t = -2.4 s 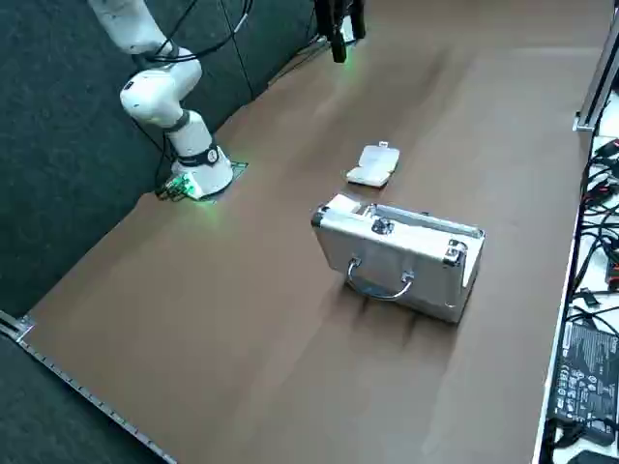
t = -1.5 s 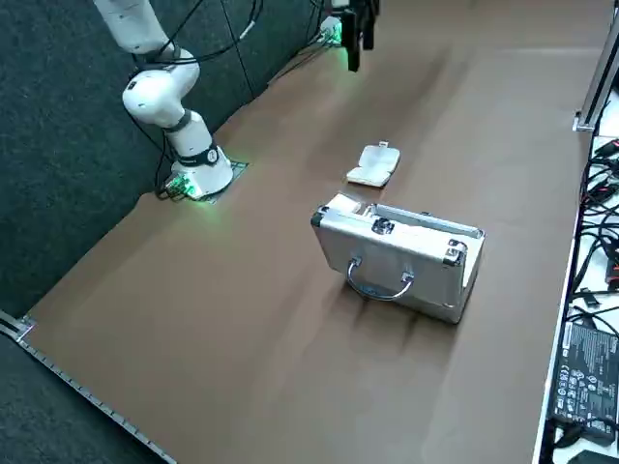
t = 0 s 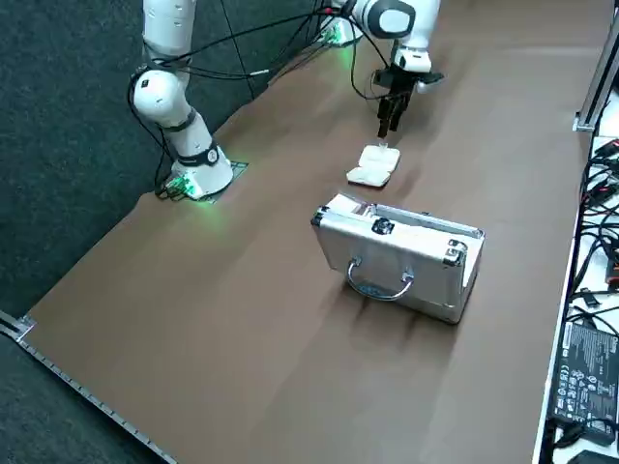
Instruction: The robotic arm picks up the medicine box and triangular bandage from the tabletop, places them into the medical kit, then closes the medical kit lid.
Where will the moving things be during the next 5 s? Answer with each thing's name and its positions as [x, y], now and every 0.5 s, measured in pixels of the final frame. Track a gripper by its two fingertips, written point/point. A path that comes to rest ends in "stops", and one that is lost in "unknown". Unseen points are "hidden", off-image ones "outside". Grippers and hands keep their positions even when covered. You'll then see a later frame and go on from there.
white hinged medicine box: [373, 165] [373, 166] [372, 166] [384, 156] [395, 146] [395, 153] [391, 172] [388, 193] [385, 214] stops
gripper: [383, 135]/[393, 130] [381, 144]/[389, 141] [384, 146]/[386, 145] [392, 132]/[392, 132] [401, 107]/[402, 107] [401, 113]/[401, 113] [388, 139]/[389, 139] [393, 179]/[393, 179] [391, 194]/[392, 194] [393, 195]/[393, 195] [398, 187]/[398, 188]

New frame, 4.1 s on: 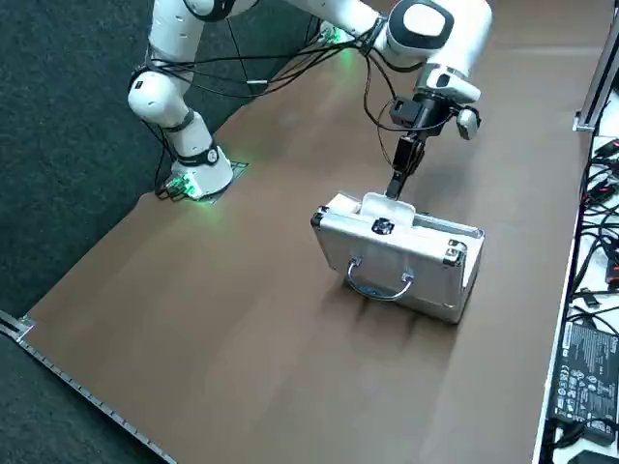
gripper: [392, 195]/[392, 195] [393, 195]/[393, 195] [399, 185]/[399, 185] [398, 175]/[398, 176] [390, 188]/[390, 189] [393, 193]/[396, 199] [396, 190]/[402, 198] [388, 163]/[396, 164] [371, 168]/[379, 164] [364, 180]/[374, 178] [360, 193]/[368, 192]

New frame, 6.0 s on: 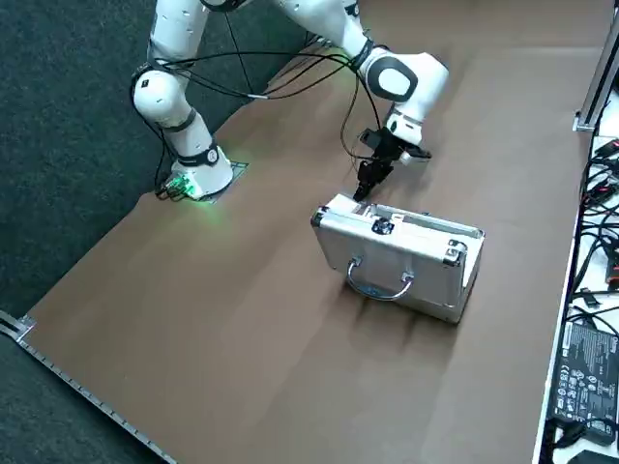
white wrapped triangular bandage: [343, 205] [365, 185] [387, 165] [404, 162] [412, 192] [420, 223] hidden hidden hidden hidden hidden
gripper: [360, 198]/[360, 198] [375, 177]/[375, 176] [392, 131]/[392, 131] [406, 133]/[407, 133] [429, 181]/[430, 181] [436, 207]/[436, 207] [428, 218]/[428, 218] [421, 231]/[421, 231] [422, 234]/[423, 234] [435, 231]/[435, 230] [445, 226]/[445, 226]

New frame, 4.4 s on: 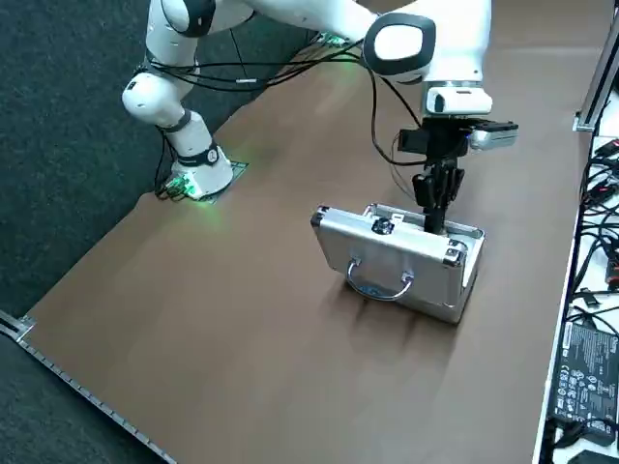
gripper: [432, 233]/[432, 233] [444, 226]/[444, 225] [443, 224]/[452, 219] [428, 200]/[451, 189] [414, 184]/[436, 170] [402, 193]/[412, 184] [368, 217]/[369, 217] [344, 250]/[344, 249] [371, 238]/[371, 237] [409, 199]/[409, 198] [410, 178]/[410, 177]

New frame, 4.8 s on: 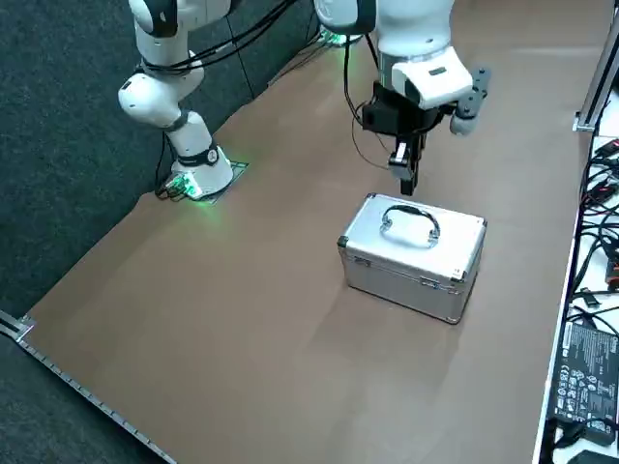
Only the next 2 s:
gripper: [409, 189]/[409, 188] [414, 158]/[416, 156] [410, 133]/[420, 118] [394, 80]/[412, 54] [359, 60]/[379, 34]

